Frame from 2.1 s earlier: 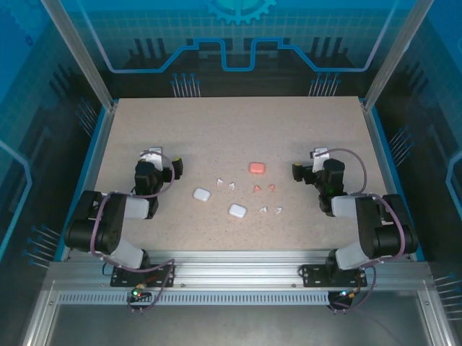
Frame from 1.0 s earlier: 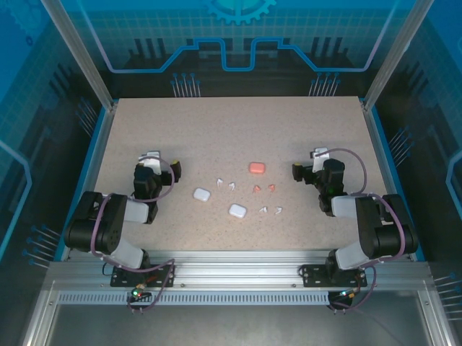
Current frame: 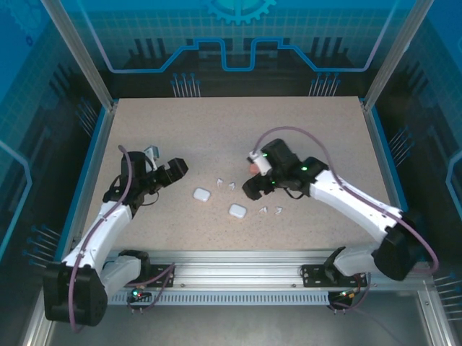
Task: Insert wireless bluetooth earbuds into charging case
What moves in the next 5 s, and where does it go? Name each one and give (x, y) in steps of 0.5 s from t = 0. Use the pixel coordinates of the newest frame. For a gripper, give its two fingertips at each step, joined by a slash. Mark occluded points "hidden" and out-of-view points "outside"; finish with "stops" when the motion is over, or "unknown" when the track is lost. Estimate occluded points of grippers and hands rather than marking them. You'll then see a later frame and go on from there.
white charging case: (238, 211) (238, 211) (238, 211) (238, 211) (238, 211) hidden hidden hidden (254, 177) (257, 176) (258, 175)
robot's left gripper: (167, 175)/(185, 167) (155, 177)/(176, 169) (147, 178)/(170, 169) (146, 178)/(169, 169) (147, 178)/(169, 169) (150, 176)/(172, 168) (176, 167)/(191, 163) (220, 168)/(230, 171) (240, 171)/(248, 174) (245, 170)/(251, 172) (245, 169)/(251, 171)
robot's right gripper: (247, 189)/(267, 176) (237, 215)/(251, 198) (238, 219)/(249, 201) (237, 220)/(245, 206) (237, 220)/(243, 210) (239, 218)/(244, 208) (252, 195)/(258, 185) (254, 183)/(259, 172) (253, 183)/(259, 172) (255, 182)/(261, 171) (257, 182)/(263, 171)

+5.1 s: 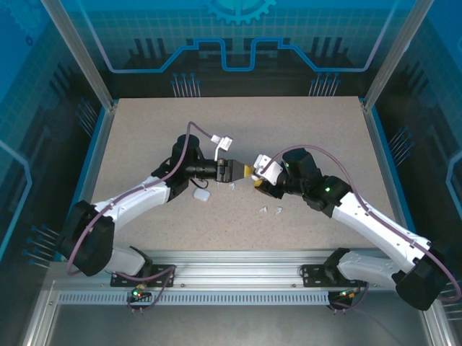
white charging case: (258, 175) hidden hidden hidden (239, 169) (238, 167) (238, 167) (238, 167) (237, 167) stops
robot's left gripper: (247, 171)/(252, 172) (252, 178)/(259, 179) (256, 178)/(258, 179) (247, 173)/(249, 175) (236, 171)/(238, 175) stops
robot's right gripper: (256, 182)/(262, 172) (255, 183)/(260, 173) (255, 184)/(261, 174) (256, 188)/(270, 164) (253, 186)/(262, 160) (248, 181)/(255, 156) (241, 172)/(249, 150) (241, 168)/(249, 147) (240, 164)/(248, 143) (241, 161)/(250, 140) (249, 158)/(260, 137)

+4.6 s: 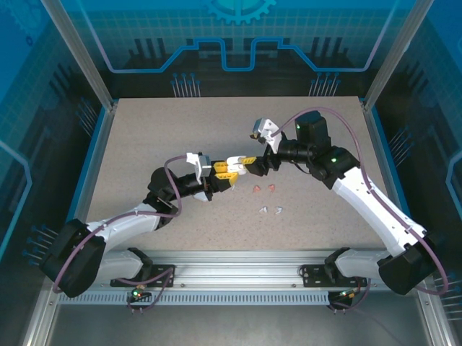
white charging case: (236, 165) (233, 167) (229, 168) (229, 169) (228, 169) (228, 169) (228, 169) (229, 170) (231, 172) hidden hidden
robot's left gripper: (236, 166)/(238, 172) (235, 170)/(237, 175) (228, 169)/(230, 175) (226, 170)/(228, 175) (226, 170)/(228, 175) (226, 170)/(228, 176) (225, 171)/(228, 176) (227, 172)/(230, 177) (231, 171)/(233, 176) stops
robot's right gripper: (242, 161)/(251, 139) (253, 156)/(267, 137) (271, 182)/(290, 178) (279, 208)/(288, 207) (275, 211)/(283, 210) (277, 211)/(283, 210) (276, 210)/(281, 209) (277, 187)/(282, 185) (268, 169)/(271, 164) (245, 169)/(246, 162) (240, 168)/(241, 161)

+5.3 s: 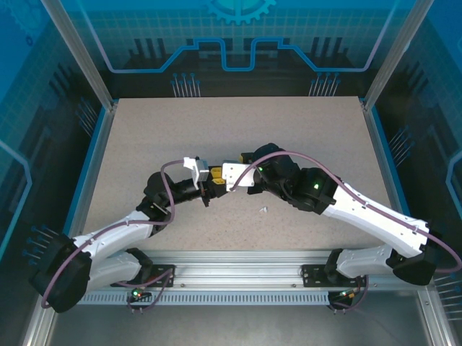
robot's right gripper: (240, 168)/(241, 161) (240, 172)/(241, 164) (239, 177)/(240, 166) (239, 177)/(246, 150) (267, 155)/(293, 135) (271, 192)/(288, 187) (264, 206)/(273, 204) (263, 210)/(270, 209) stops

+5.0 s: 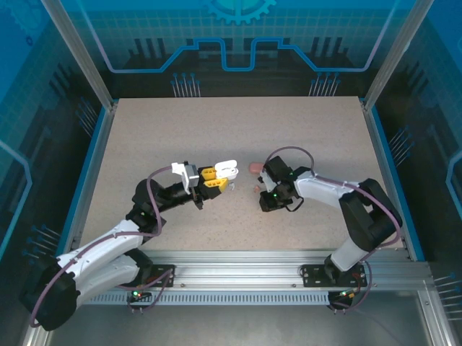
white earbud: hidden hidden (263, 170) hidden hidden hidden hidden hidden hidden hidden (230, 172)
robot's left gripper: (225, 172)/(227, 177) (229, 173)/(231, 178) (234, 172)/(236, 177) stops
robot's right gripper: (264, 209)/(267, 208) (272, 187)/(276, 186) (262, 167)/(265, 163) (239, 169)/(242, 164) (234, 167)/(236, 162) (233, 169)/(235, 164) (233, 173)/(235, 167) (232, 175)/(235, 167) (232, 175)/(235, 167) (232, 175)/(236, 165) (231, 178)/(238, 162)

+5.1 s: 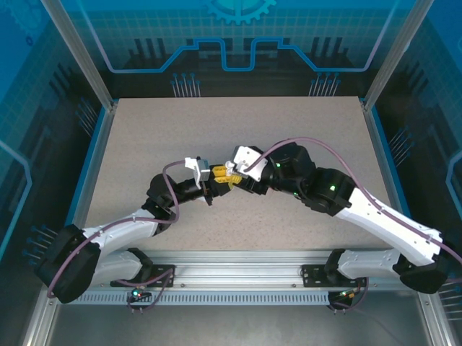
white charging case: (235, 169) (236, 169) (236, 167) (235, 167) (236, 169) (237, 173) (238, 176) (238, 177) (239, 177) (240, 179) (244, 180)
robot's left gripper: (235, 170)/(237, 175) (235, 170)/(237, 175) (234, 168)/(236, 174) (235, 168)/(237, 173) (235, 168)/(237, 173) (236, 170)/(238, 175) (237, 174)/(238, 180) (237, 175)/(238, 181) (238, 175)/(239, 180) (237, 171)/(239, 182) (221, 161)/(232, 184)
robot's right gripper: (233, 176)/(241, 159) (254, 163)/(274, 141) (246, 171)/(257, 160) (236, 173)/(243, 167) (237, 171)/(243, 164) (247, 179)/(255, 161) (250, 191)/(252, 170) (244, 188)/(245, 176) (241, 185)/(241, 177) (241, 183)/(242, 178) (255, 181)/(257, 177)

